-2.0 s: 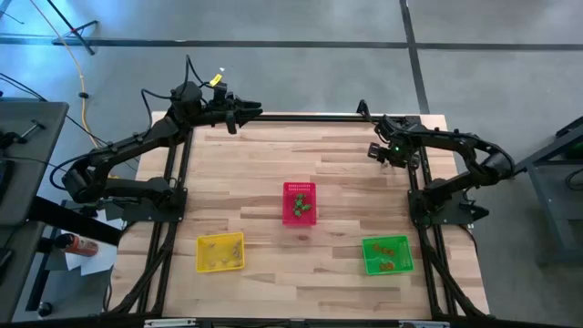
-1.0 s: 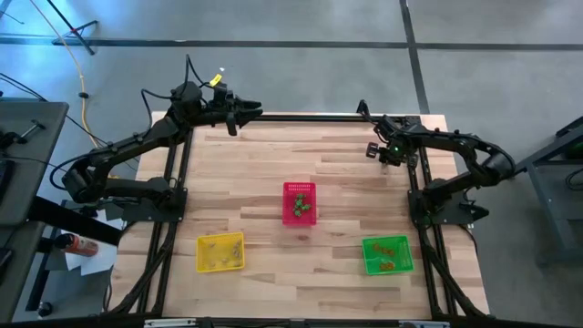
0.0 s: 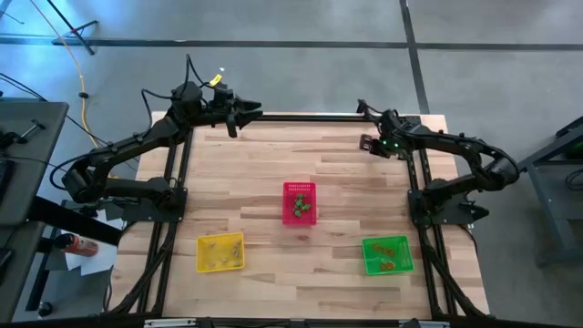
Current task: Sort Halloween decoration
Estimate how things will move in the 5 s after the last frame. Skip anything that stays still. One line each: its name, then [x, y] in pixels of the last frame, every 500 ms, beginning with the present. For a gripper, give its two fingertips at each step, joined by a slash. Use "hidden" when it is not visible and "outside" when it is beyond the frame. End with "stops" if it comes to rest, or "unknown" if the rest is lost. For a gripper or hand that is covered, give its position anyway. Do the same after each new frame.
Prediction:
small translucent Halloween decoration: [374, 152] [363, 137] [345, 126] [331, 137] [306, 165] [261, 202] [217, 242] [221, 253] [230, 258] stops
robot's left gripper: [261, 105]/[263, 112] [261, 105]/[263, 112] [262, 104]/[264, 111] [270, 117]/[270, 124] [266, 131]/[262, 139] [230, 166]/[216, 177] [221, 161]/[208, 173] [226, 159]/[214, 171] [226, 159]/[214, 171] [225, 157]/[214, 172] [240, 144]/[234, 159]
robot's right gripper: [371, 153]/[372, 153] [366, 135]/[368, 135] [343, 118]/[344, 118] [331, 136]/[332, 134] [320, 157]/[320, 155] [261, 204]/[261, 202] [219, 239]/[218, 237] [221, 253]/[221, 251] [222, 260]/[221, 249] [261, 229]/[260, 228] [321, 206]/[321, 206]

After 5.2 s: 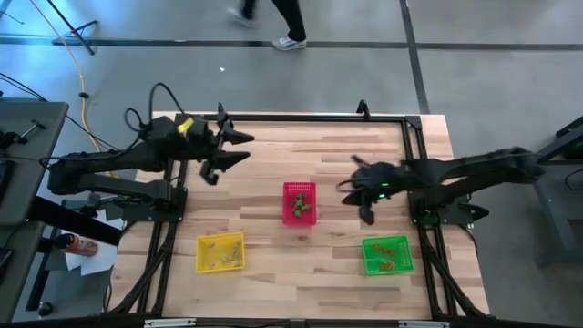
robot's left gripper: [254, 139]/[250, 154] [262, 137]/[261, 142] [251, 151]/[251, 151] [242, 172]/[242, 172] [237, 175]/[237, 175] [238, 176]/[238, 176] [238, 175]/[238, 175] [240, 178]/[240, 178] [241, 179]/[241, 179] [241, 180]/[241, 180] [225, 175]/[225, 175]
robot's right gripper: [341, 203]/[341, 203] [353, 155]/[353, 155] [355, 145]/[355, 145] [357, 139]/[357, 139] [377, 145]/[377, 145] [384, 152]/[384, 152] [381, 162]/[381, 162] [371, 171]/[371, 171] [365, 175]/[365, 175] stops

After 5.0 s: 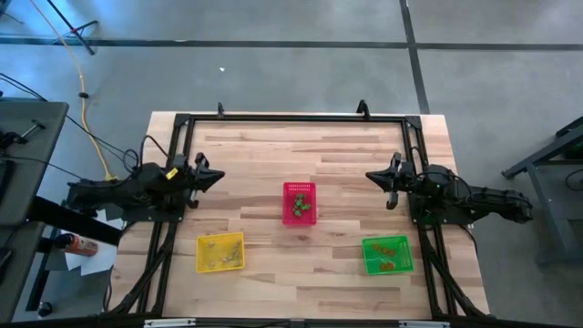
robot's left gripper: [225, 175]/[225, 175] [229, 185]/[229, 185] [231, 190]/[231, 190] stops

